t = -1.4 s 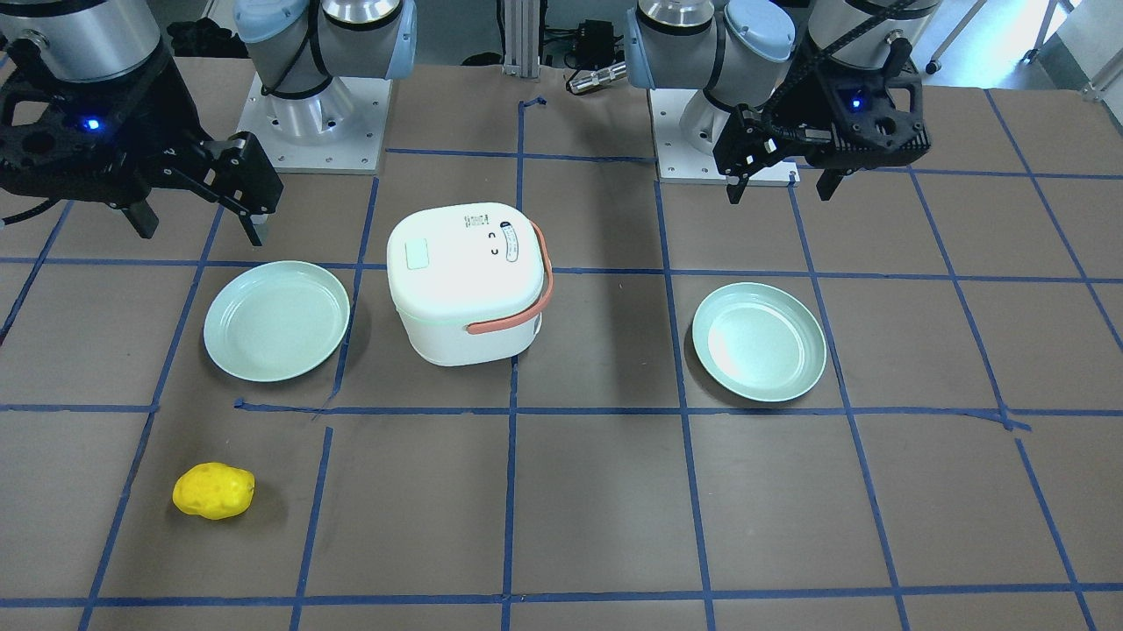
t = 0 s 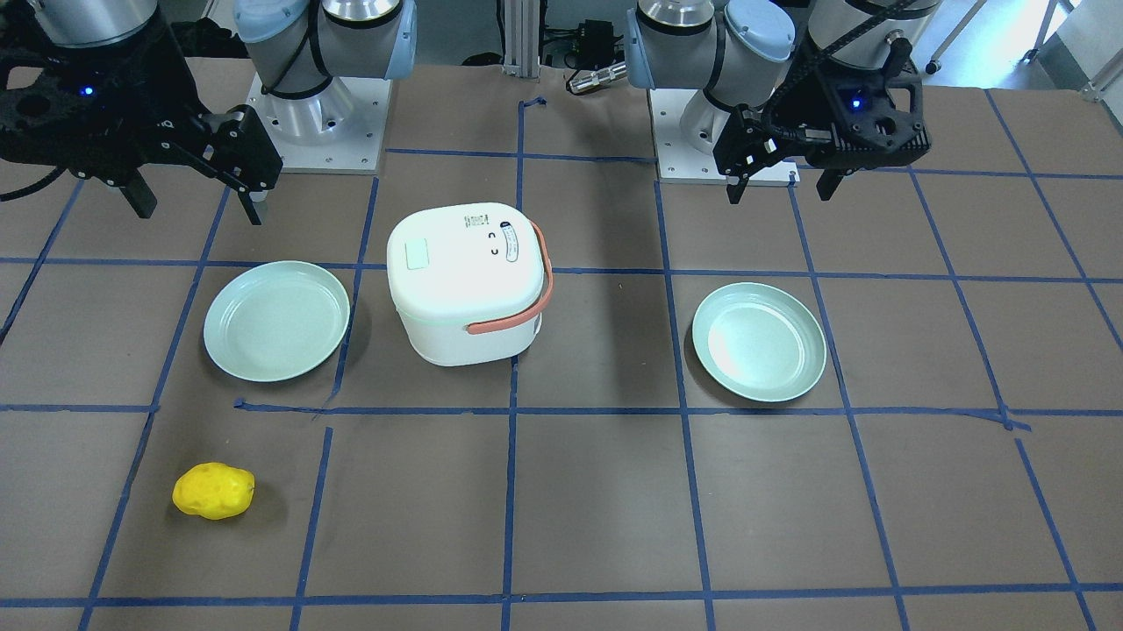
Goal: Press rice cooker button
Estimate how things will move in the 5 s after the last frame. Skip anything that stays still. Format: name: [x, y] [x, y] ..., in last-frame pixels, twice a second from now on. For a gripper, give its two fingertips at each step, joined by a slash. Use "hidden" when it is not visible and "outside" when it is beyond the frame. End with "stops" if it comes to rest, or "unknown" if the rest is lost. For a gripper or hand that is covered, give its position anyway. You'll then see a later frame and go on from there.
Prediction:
robot's right gripper: [256, 220]/[154, 212] [258, 214]/[158, 206] [247, 218]/[189, 213] [267, 206]/[267, 206] [366, 232]/[366, 232] [404, 270]/[404, 270] [414, 263]/[414, 263] [414, 262]/[412, 262] [420, 226]/[355, 224] [335, 202]/[239, 190] [262, 207]/[157, 198]

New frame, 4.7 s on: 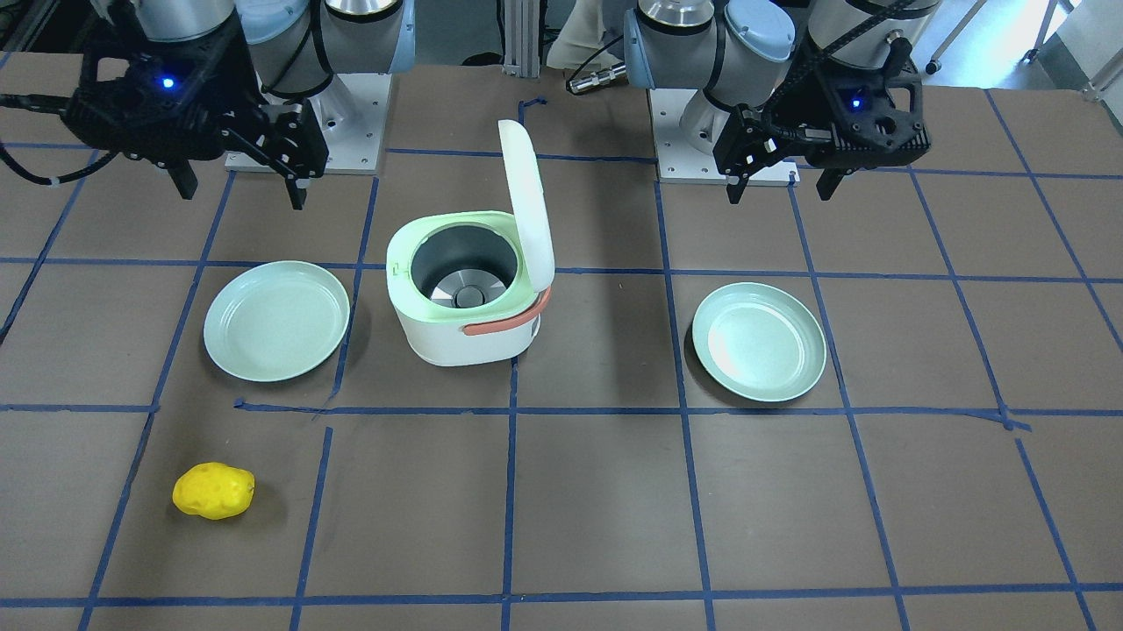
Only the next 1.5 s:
robot's right gripper: [300, 204]/[200, 192] [258, 208]/[152, 199] [261, 206]/[155, 198] [291, 207]/[192, 205]

